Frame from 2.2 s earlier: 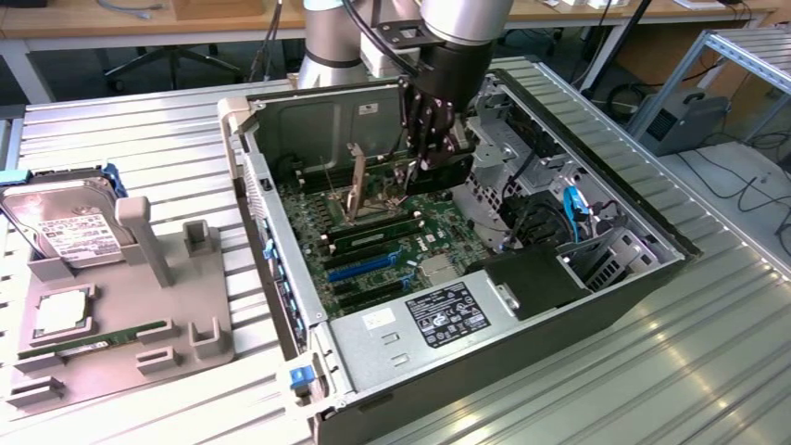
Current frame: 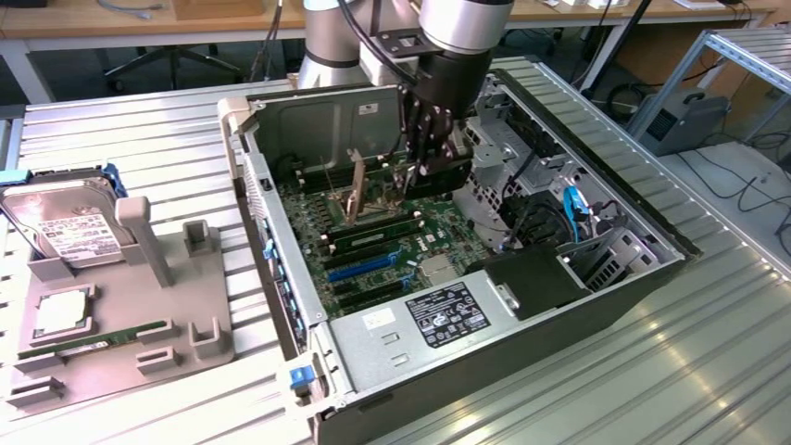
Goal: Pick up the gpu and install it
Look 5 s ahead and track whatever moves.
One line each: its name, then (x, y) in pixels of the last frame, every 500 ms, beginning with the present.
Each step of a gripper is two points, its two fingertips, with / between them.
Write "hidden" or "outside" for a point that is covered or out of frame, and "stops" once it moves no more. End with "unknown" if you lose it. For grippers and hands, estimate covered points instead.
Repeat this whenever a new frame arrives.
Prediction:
graphics card: (409, 187) (408, 189) (407, 192) (407, 194) (403, 199) (400, 204) (397, 208) (397, 210) stops
gripper: (412, 172)/(418, 181) (412, 172)/(418, 182) (412, 173)/(417, 183) (411, 176)/(417, 186) (406, 187)/(412, 196) (399, 192)/(404, 202) (399, 193)/(404, 203) (400, 196)/(405, 206) stops

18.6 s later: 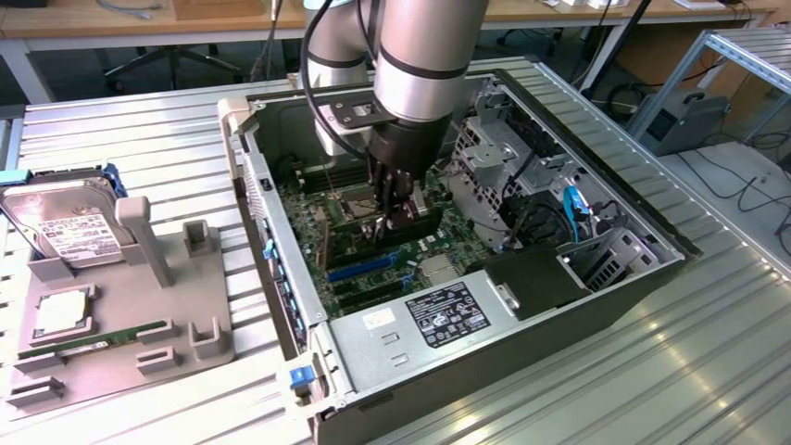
graphics card: (381, 232) (381, 233) (380, 234) (379, 235) (377, 237) (374, 238) (372, 240) (369, 241) (367, 243) stops
gripper: (382, 222)/(387, 232) (382, 222)/(387, 233) (381, 224)/(387, 234) (380, 224)/(385, 235) (377, 226)/(382, 236) (374, 228)/(379, 238) (371, 229)/(376, 239) (369, 230)/(374, 241) (367, 232)/(372, 242) (365, 234)/(370, 244) (362, 236)/(367, 246)

